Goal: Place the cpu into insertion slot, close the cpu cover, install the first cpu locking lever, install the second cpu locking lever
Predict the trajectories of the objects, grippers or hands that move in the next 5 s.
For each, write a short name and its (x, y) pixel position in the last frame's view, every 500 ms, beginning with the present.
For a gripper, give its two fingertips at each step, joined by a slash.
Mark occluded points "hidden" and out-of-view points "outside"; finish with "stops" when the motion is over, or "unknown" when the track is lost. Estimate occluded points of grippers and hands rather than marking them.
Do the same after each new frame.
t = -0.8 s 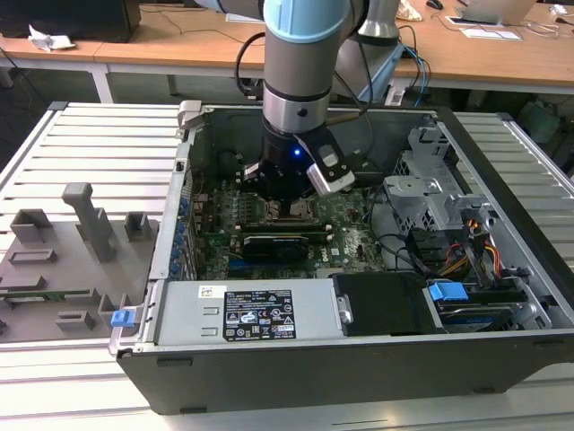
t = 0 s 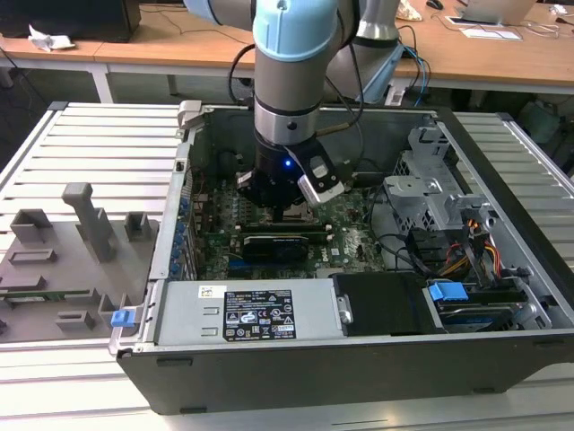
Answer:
gripper: (279, 220)/(279, 220) (274, 220)/(274, 220) (270, 223)/(270, 223) (269, 224)/(269, 224) (267, 223)/(267, 223) (267, 222)/(266, 223) (266, 222)/(266, 223) stops

